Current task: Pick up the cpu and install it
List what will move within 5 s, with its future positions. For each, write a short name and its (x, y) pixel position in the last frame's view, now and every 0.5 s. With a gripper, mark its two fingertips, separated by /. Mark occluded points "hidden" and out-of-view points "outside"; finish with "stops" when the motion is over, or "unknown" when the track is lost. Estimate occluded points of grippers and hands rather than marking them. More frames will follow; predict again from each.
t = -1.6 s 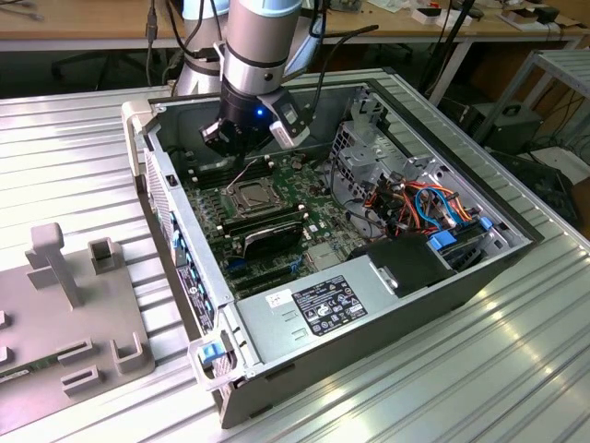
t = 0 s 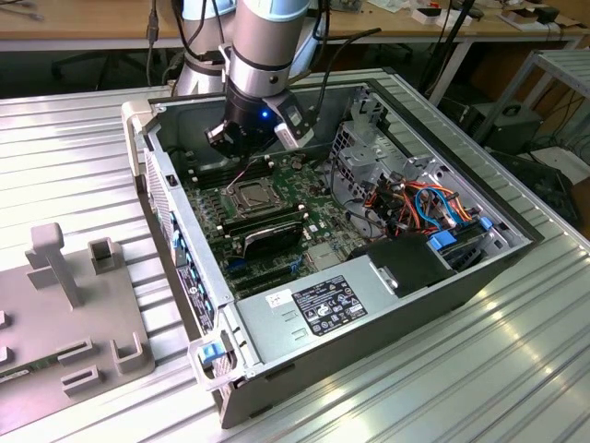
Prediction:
gripper: (240, 166)/(240, 166) (243, 168)/(242, 168) (242, 169)/(242, 169) (243, 170)/(243, 170) (244, 170)/(244, 170) (246, 171)/(246, 171) stops

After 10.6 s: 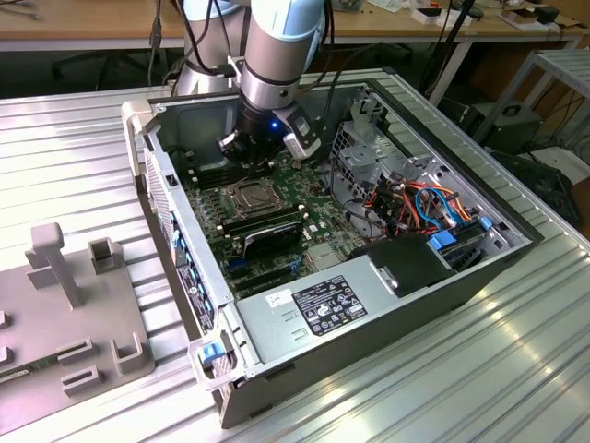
gripper: (250, 172)/(249, 172) (246, 173)/(246, 173) (241, 174)/(240, 174) (238, 174)/(238, 174) (238, 173)/(238, 173) (239, 169)/(239, 169) stops

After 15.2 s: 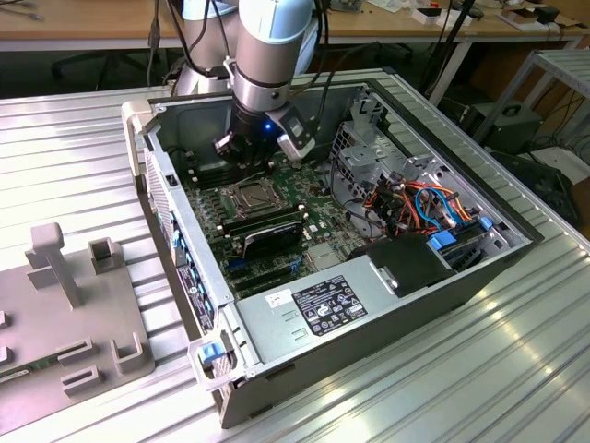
gripper: (247, 172)/(247, 172) (247, 172)/(246, 172) (241, 172)/(241, 172) (240, 171)/(240, 171) (239, 169)/(239, 169) (237, 169)/(236, 169) (237, 168)/(236, 168) (237, 166)/(237, 166) (238, 167)/(238, 167) stops

